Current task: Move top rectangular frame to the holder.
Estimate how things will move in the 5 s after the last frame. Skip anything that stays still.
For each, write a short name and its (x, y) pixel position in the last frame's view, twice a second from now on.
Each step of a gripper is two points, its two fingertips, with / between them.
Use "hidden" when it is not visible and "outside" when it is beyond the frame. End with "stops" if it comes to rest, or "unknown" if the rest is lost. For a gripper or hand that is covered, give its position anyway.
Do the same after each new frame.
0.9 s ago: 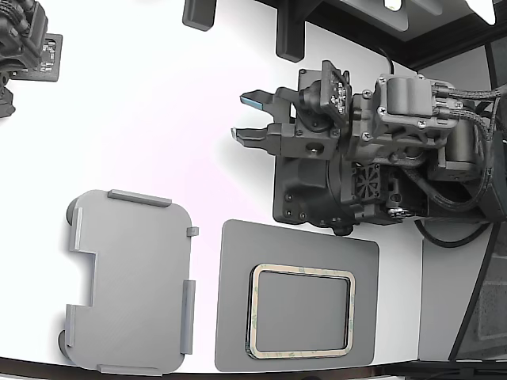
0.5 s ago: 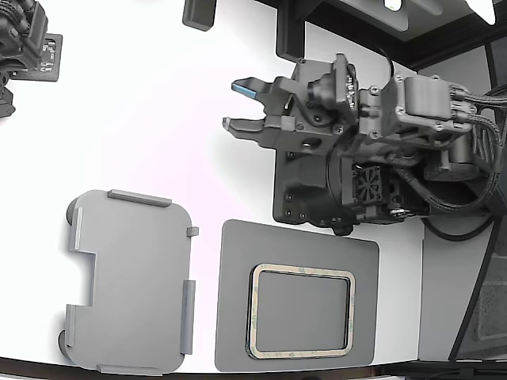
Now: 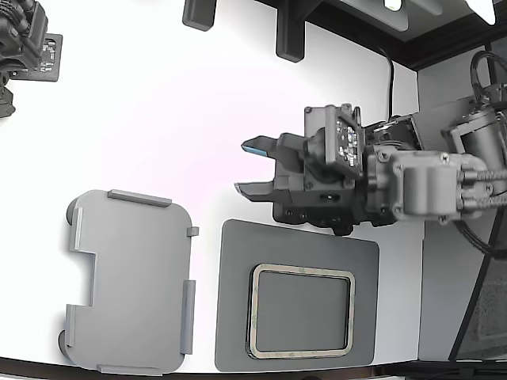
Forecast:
beige rectangular frame: (303, 311) (303, 311) (303, 311) (303, 311) (303, 311) (303, 311) (303, 312) (303, 318) (248, 316) (156, 305) (146, 293)
robot gripper: (242, 146)/(235, 186) (276, 255)/(279, 291) (282, 257)/(283, 289) (286, 259)/(286, 286) (286, 260)/(285, 284) (286, 262)/(285, 280) (287, 265)/(287, 275) (289, 270)/(289, 276) (256, 268)/(256, 273) (199, 262)/(197, 266) (190, 254)/(188, 258)

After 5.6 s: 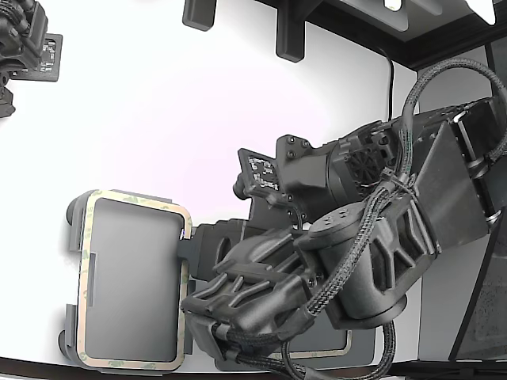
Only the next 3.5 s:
robot gripper: (180, 245)/(177, 249) (180, 246)/(177, 250) (180, 246)/(177, 251) (182, 244)/(173, 244) (206, 147)/(186, 162) (234, 93)/(223, 126) (243, 95)/(235, 131) (242, 95)/(233, 130)

